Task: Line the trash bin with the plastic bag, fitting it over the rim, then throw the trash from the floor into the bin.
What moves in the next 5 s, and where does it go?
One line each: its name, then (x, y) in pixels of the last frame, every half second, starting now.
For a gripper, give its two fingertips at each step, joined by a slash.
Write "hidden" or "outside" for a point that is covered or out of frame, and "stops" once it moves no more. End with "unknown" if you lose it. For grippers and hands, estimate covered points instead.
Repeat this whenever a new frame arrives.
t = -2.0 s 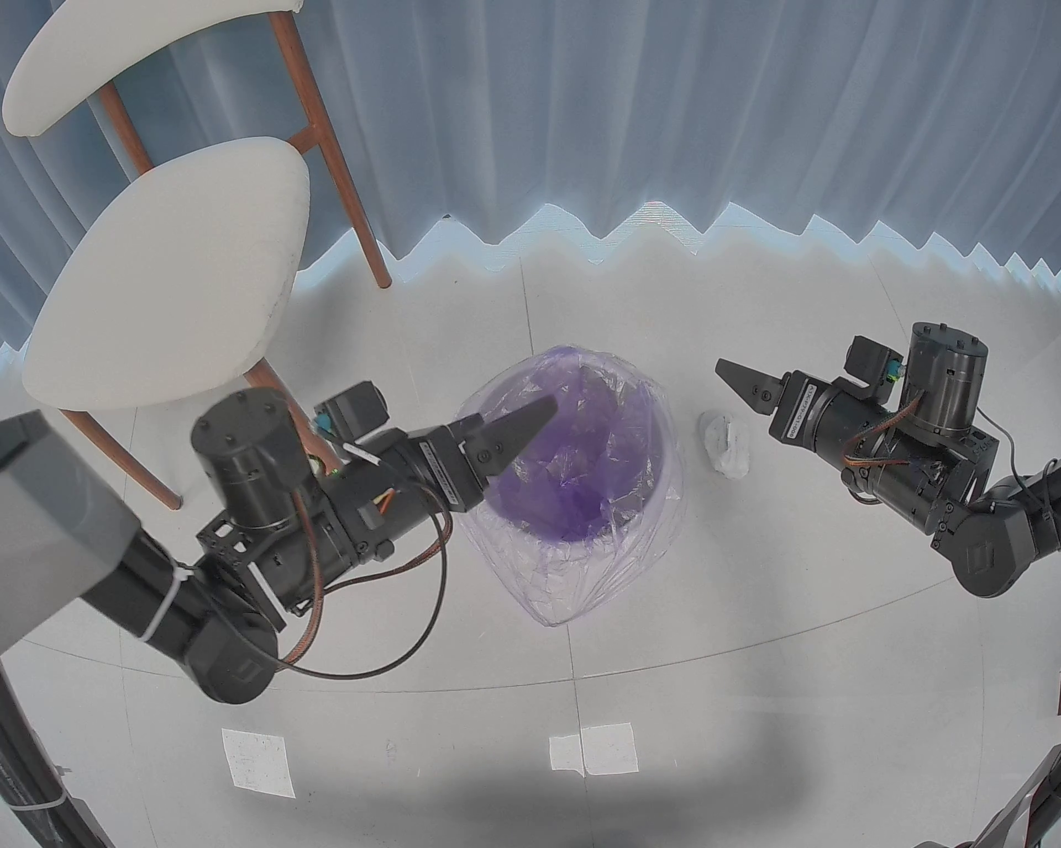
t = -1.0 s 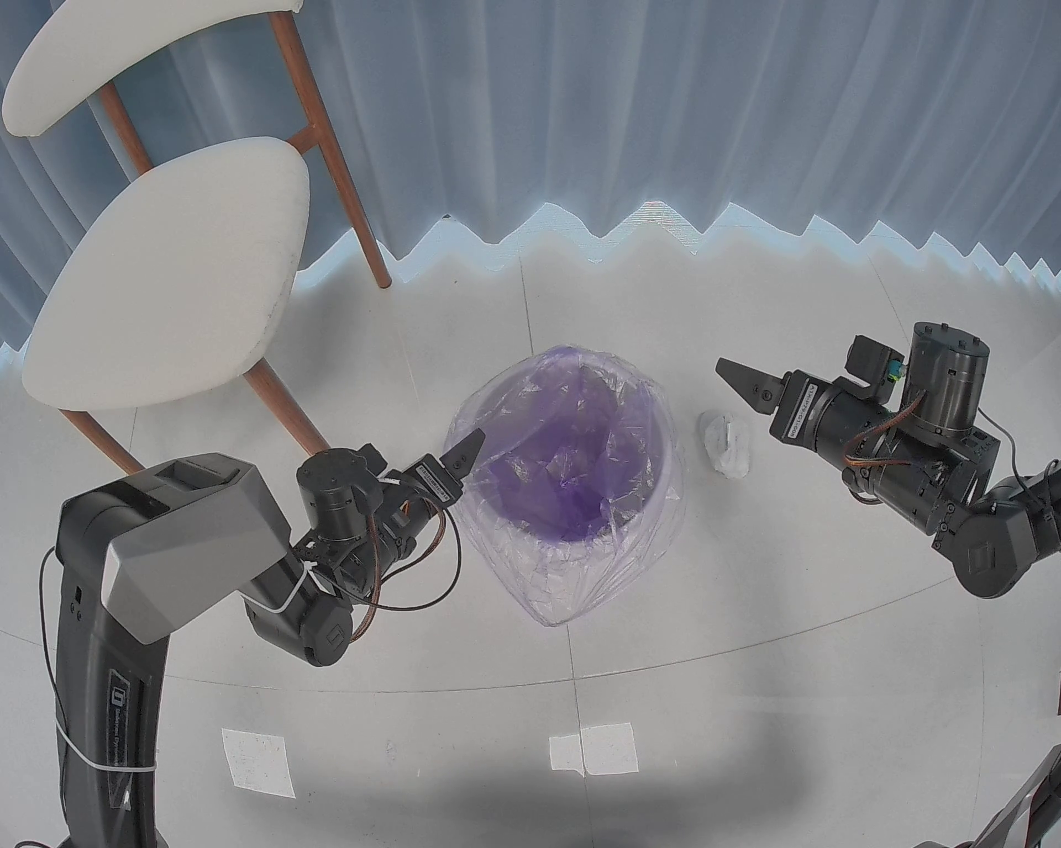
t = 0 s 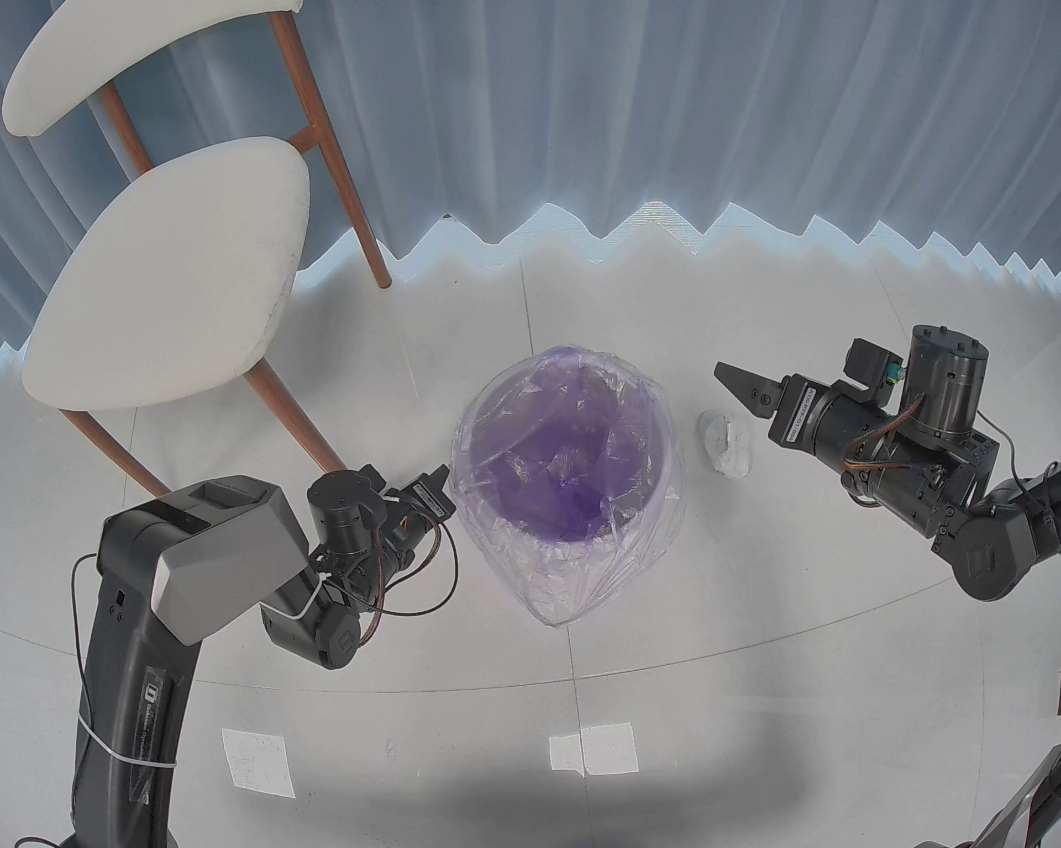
robot's left gripper: (442, 467)/(444, 465) (439, 483)/(441, 481) (407, 474)/(439, 443) (414, 470)/(443, 422) (436, 483)/(455, 431) (446, 478)/(457, 442) (448, 465)/(449, 463) (452, 480)/(452, 478) (460, 498)/(461, 496) (460, 517)/(466, 504) (438, 501)/(465, 455)

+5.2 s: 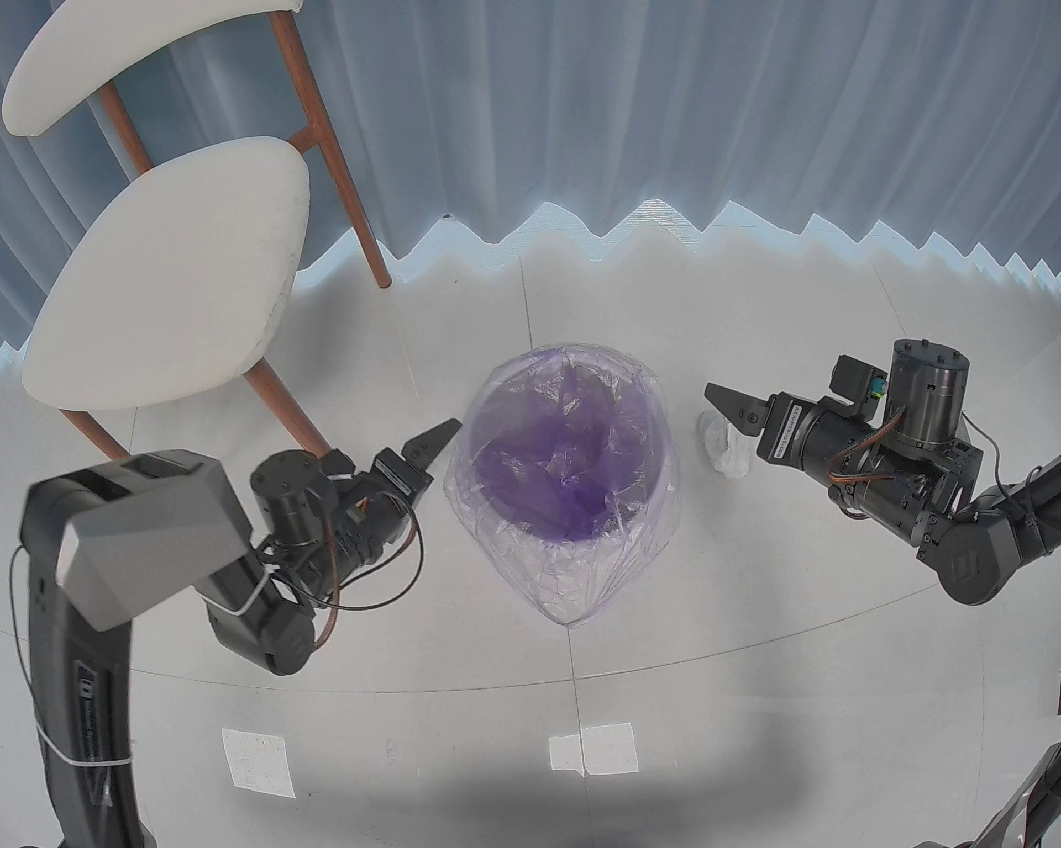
robot's left gripper: (429, 471)/(455, 420) (392, 357)/(421, 306) (377, 357)/(437, 348) (378, 365)/(439, 361) (377, 367)/(440, 367) (377, 370)/(440, 369) (378, 372)/(443, 375) (379, 373)/(446, 379) (421, 383)/(475, 355) (446, 350)/(492, 298) (416, 327)/(486, 311)
robot's right gripper: (709, 397)/(777, 412) (701, 435)/(764, 449) (691, 482)/(748, 498) (665, 495)/(722, 509) (677, 499)/(696, 505) (682, 515)/(685, 516) (682, 524)/(685, 525) (664, 505)/(715, 520) (708, 455)/(764, 477) (690, 455)/(755, 477) (642, 460)/(712, 478)

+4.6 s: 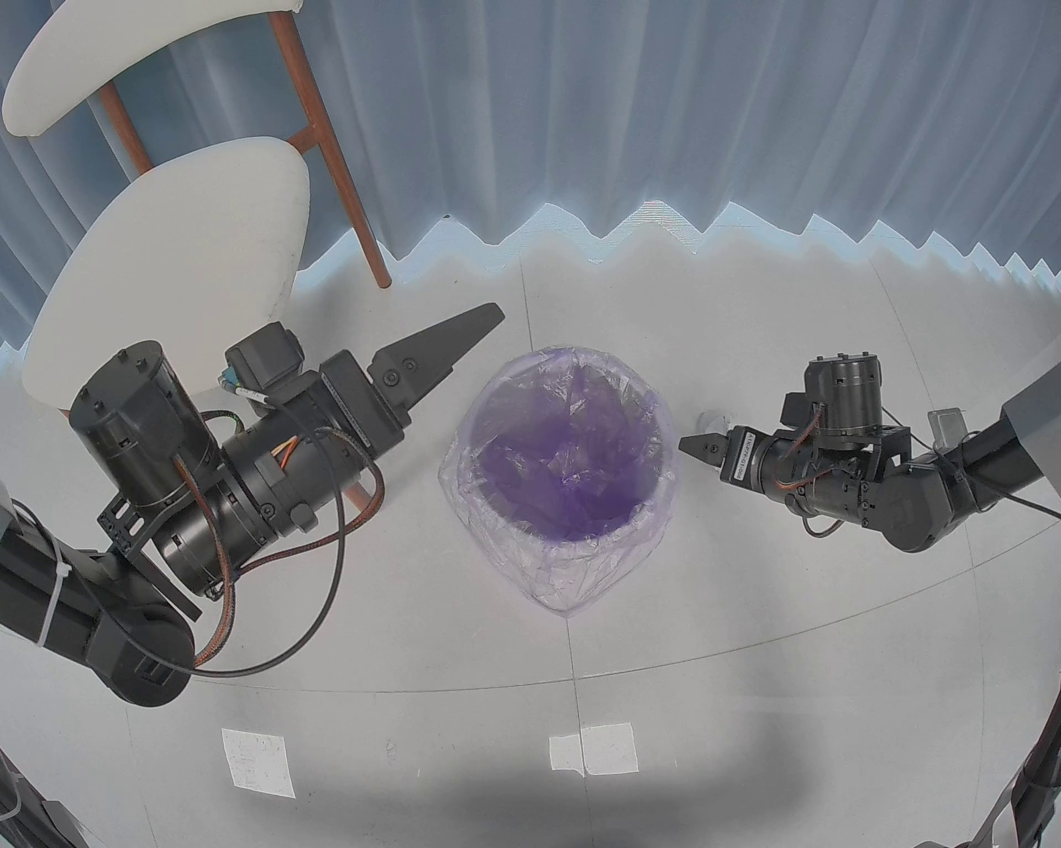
purple plastic bag: (560, 472) (560, 472) (551, 490) (563, 525) (579, 538) (586, 536) stops
round trash bin: (567, 457) (567, 457) (555, 477) (563, 516) (577, 531) (584, 526) stops
robot's left gripper: (442, 358)/(490, 307) (406, 322)/(482, 316) (389, 298)/(472, 284) (385, 299)/(467, 285) (392, 323)/(474, 315) (396, 331)/(479, 326) (395, 372)/(476, 371) (387, 420)/(464, 424) (403, 520)/(450, 538) (411, 600)/(441, 619) (454, 611)/(483, 632)
robot's right gripper: (682, 452)/(748, 473) (632, 465)/(703, 483) (614, 501)/(655, 508) (639, 496)/(648, 495) (649, 470)/(655, 464) (643, 498)/(668, 475) (637, 457)/(687, 428) (701, 362)/(742, 375) (756, 437)/(788, 450) (757, 438)/(786, 455) (767, 417)/(794, 434)

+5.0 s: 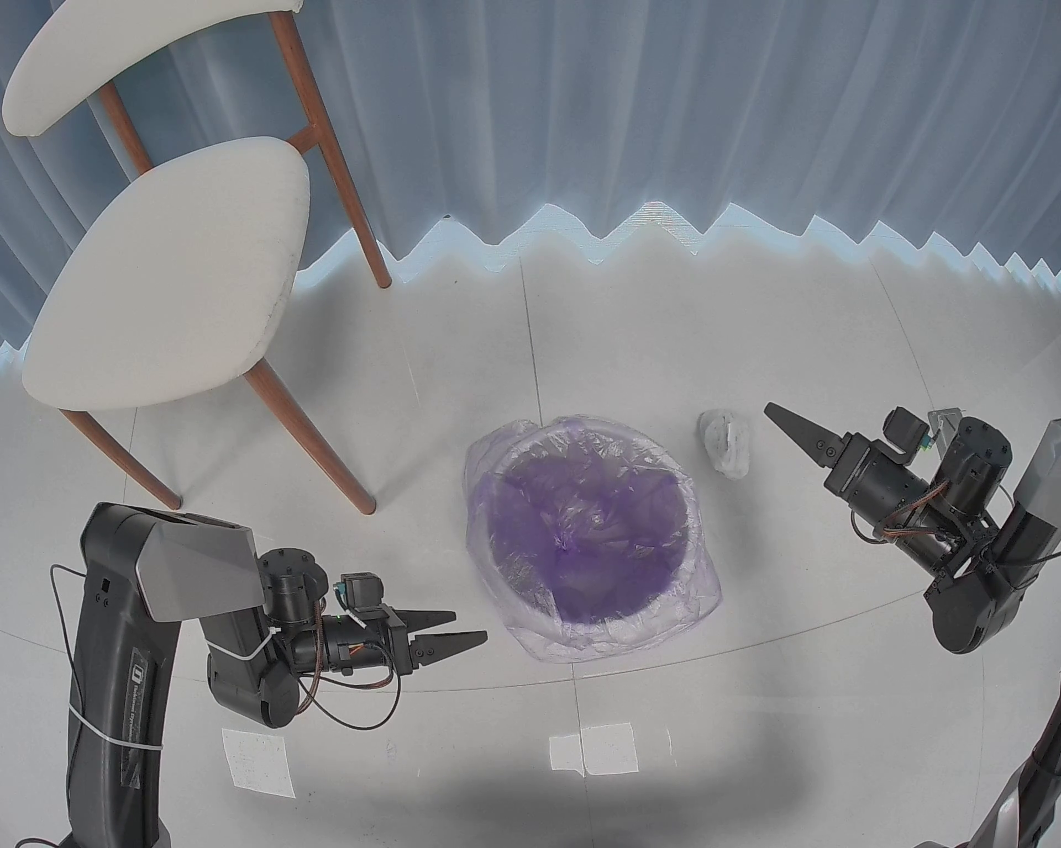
robot's left gripper: (454, 611)/(483, 632) (467, 563)/(503, 584) (479, 561)/(506, 578) (492, 575)/(494, 576) (484, 582)/(485, 583) (483, 581)/(485, 582) (441, 503)/(466, 503) (459, 486)/(492, 473) (436, 478)/(458, 444) (482, 464)/(496, 425) (490, 459)/(491, 455)
robot's right gripper: (767, 417)/(794, 434) (787, 384)/(809, 402) (794, 373)/(816, 392) (794, 373)/(816, 392) (796, 371)/(818, 389) (802, 363)/(823, 382) (808, 354)/(827, 373) stops

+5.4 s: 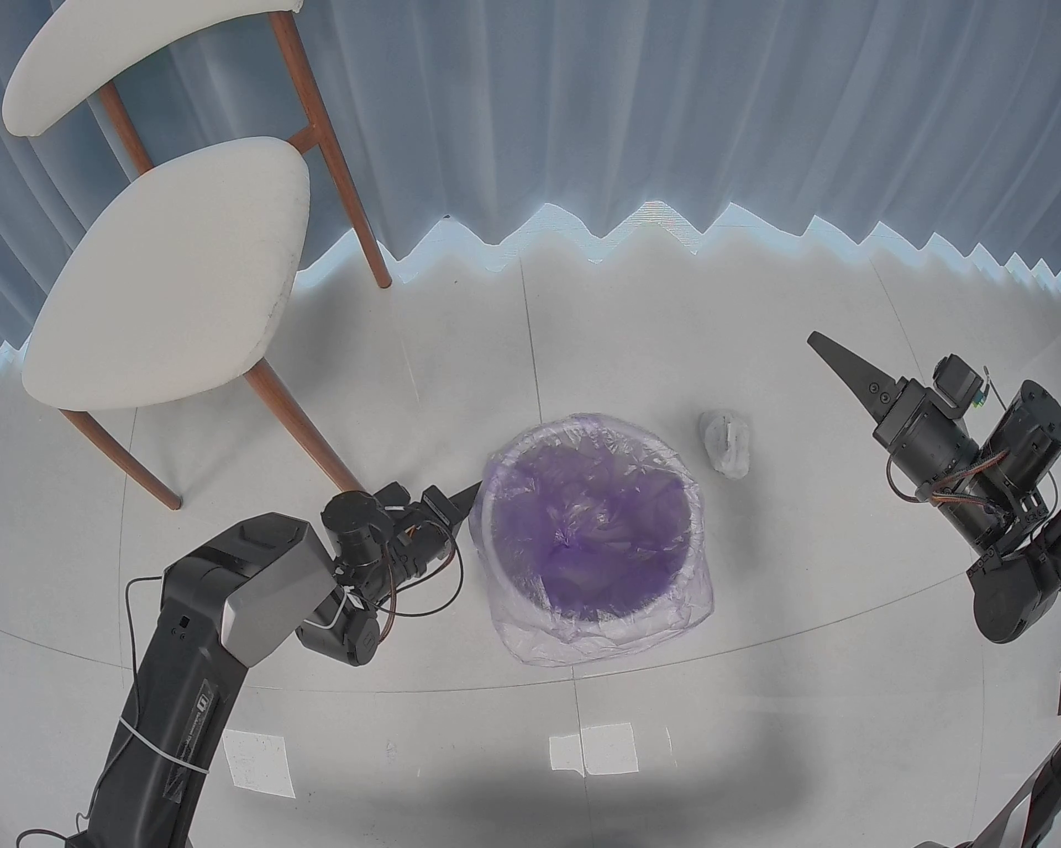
purple plastic bag: (592, 540) (592, 545) (592, 545) (592, 545) (589, 545) (569, 544) (540, 550) (501, 557) (482, 583) (482, 622) (482, 634)
round trash bin: (592, 527) (592, 527) (592, 527) (592, 527) (589, 526) (568, 526) (538, 533) (495, 540) (474, 568) (473, 609) (474, 621)
crumpled white trash: (724, 442) (724, 442) (724, 442) (724, 442) (723, 442) (711, 444) (692, 447) (665, 450) (650, 467) (652, 494) (661, 496)
robot's left gripper: (486, 482)/(487, 480) (486, 510)/(488, 509) (462, 505)/(490, 477) (425, 411)/(457, 371) (445, 330)/(488, 286) (443, 255)/(485, 198) (435, 225)/(468, 154) (424, 190)/(457, 116) (417, 206)/(449, 142) (429, 219)/(465, 158) (431, 222)/(469, 162)
robot's right gripper: (812, 348)/(830, 369) (811, 349)/(829, 370) (812, 351)/(831, 371) (809, 362)/(831, 383) (793, 434)/(823, 470) (780, 467)/(824, 494) (728, 491)/(779, 498) (669, 481)/(724, 479) (637, 492)/(694, 485) (632, 493)/(688, 487) (648, 498)/(665, 496)

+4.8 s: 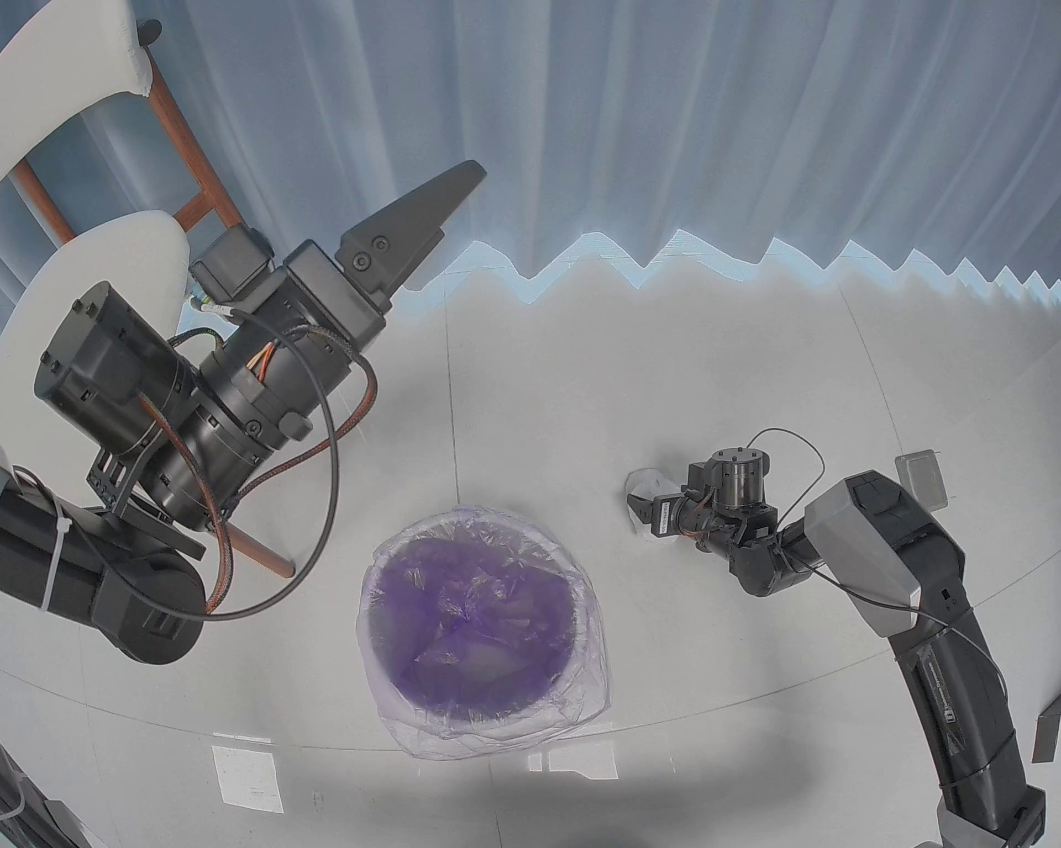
crumpled white trash: (653, 502) (678, 483) (691, 472) (644, 498) (553, 552) (506, 597) (503, 632) stops
robot's left gripper: (430, 222)/(467, 162) (437, 213)/(477, 153) (418, 180)/(456, 114) (393, 140)/(422, 63) (393, 125)/(436, 64) (403, 139)/(451, 85) (400, 138)/(453, 90) (325, 122)/(380, 85) (106, 230)/(116, 208) (52, 629)/(99, 753) (72, 719)/(154, 775)
robot's right gripper: (631, 501)/(681, 494) (677, 477)/(681, 477) (709, 455)/(713, 457) (656, 482)/(660, 484) (558, 531)/(563, 531) (507, 592)/(517, 589) (481, 573)/(548, 562) (677, 431)/(744, 434) (958, 492)/(989, 479) (1011, 670)/(1051, 624) (978, 730)/(1031, 669)

